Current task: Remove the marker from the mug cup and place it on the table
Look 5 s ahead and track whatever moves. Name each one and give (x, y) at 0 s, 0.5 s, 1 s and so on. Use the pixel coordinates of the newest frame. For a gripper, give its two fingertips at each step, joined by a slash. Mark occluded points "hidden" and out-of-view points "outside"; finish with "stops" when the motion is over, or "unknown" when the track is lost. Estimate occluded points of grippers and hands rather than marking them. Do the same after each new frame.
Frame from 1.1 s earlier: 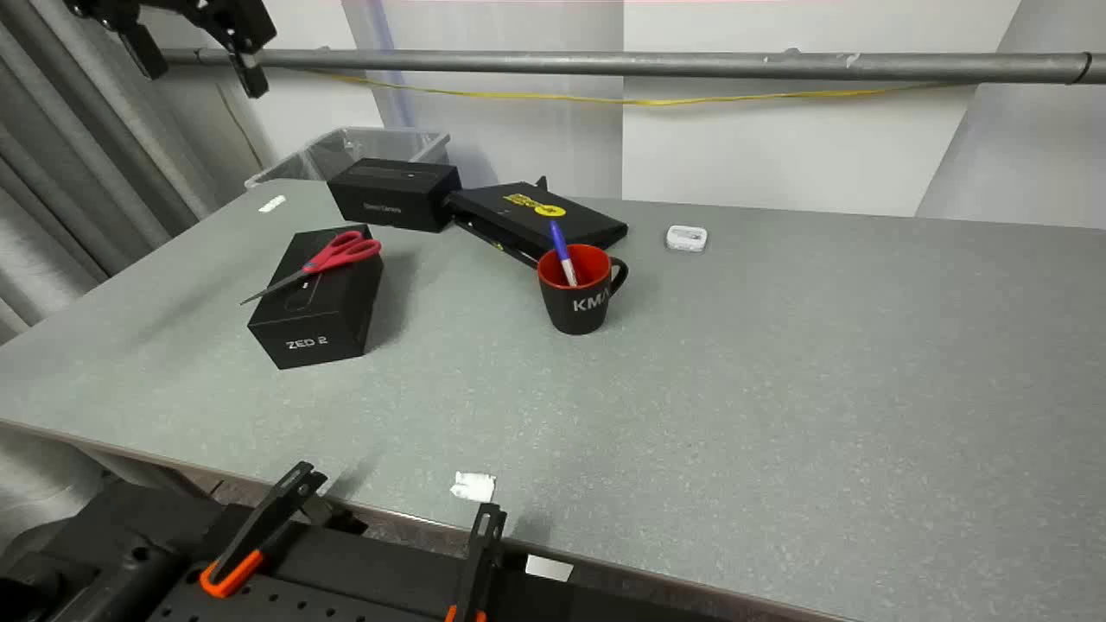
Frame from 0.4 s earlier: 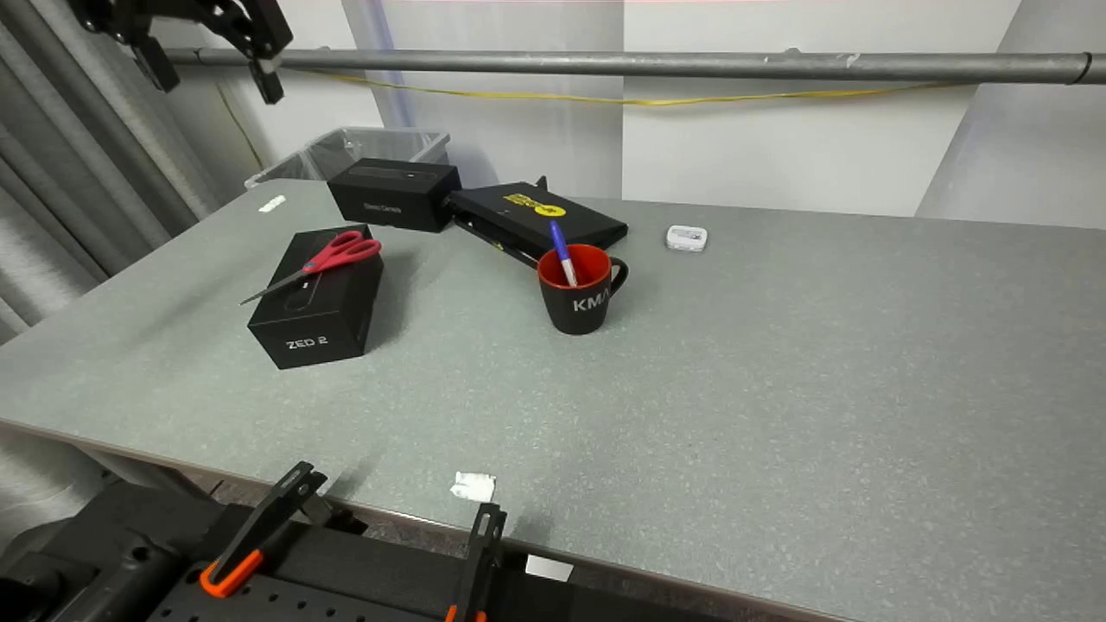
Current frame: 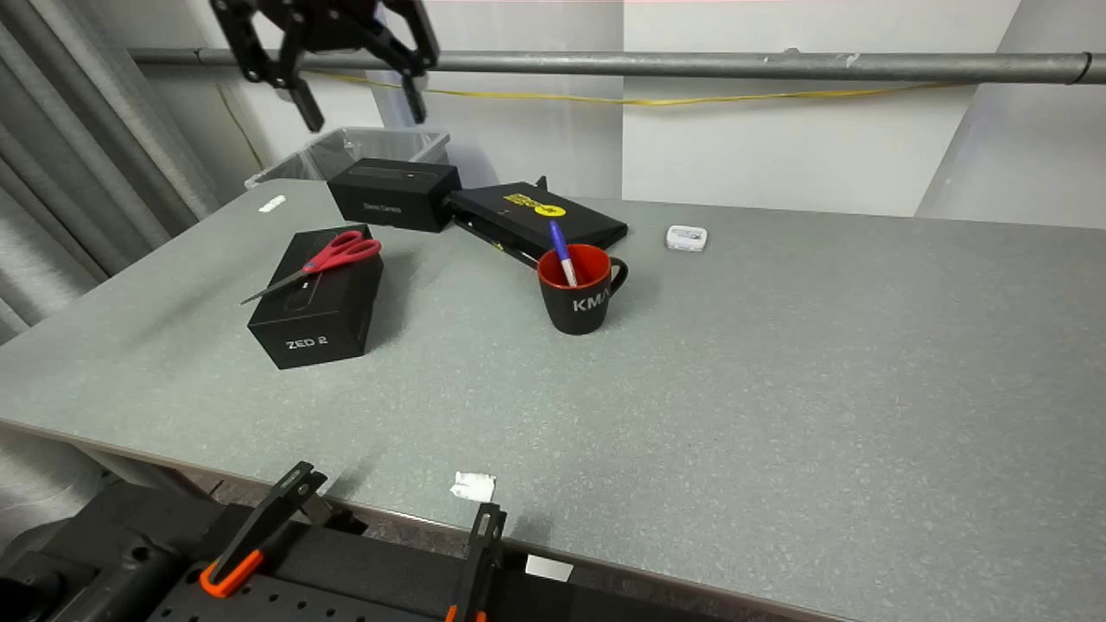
gripper: (420, 116)/(325, 126) (525, 116)/(429, 127) (533, 130)/(441, 144) (586, 178)/(507, 192) (594, 189)/(518, 201) (590, 208)/(519, 220) (589, 217)/(521, 228) (587, 218)/(519, 230) (592, 230)/(525, 241) (575, 239)/(545, 243) (576, 222)/(565, 224)

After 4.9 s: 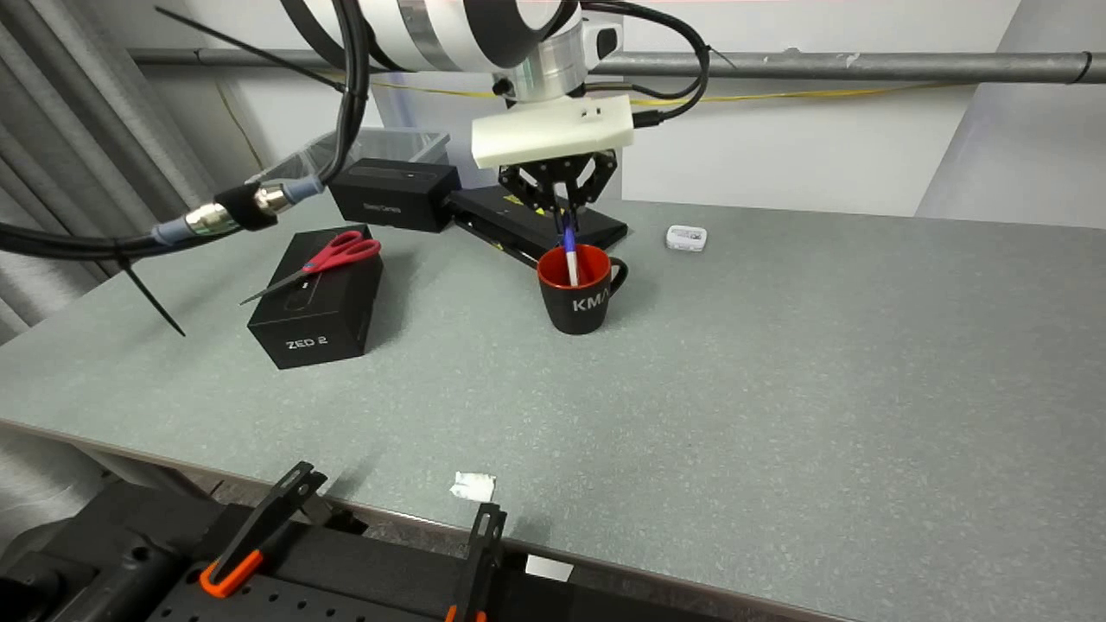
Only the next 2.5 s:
white marker with blue cap: (572, 264) (556, 226) (502, 264) (471, 316) (470, 349) (477, 349)
gripper: (573, 229)/(563, 230) (570, 183)/(559, 185) (489, 196)/(477, 198) (462, 299)/(451, 301) (474, 303)/(454, 307) (495, 285)/(438, 299)

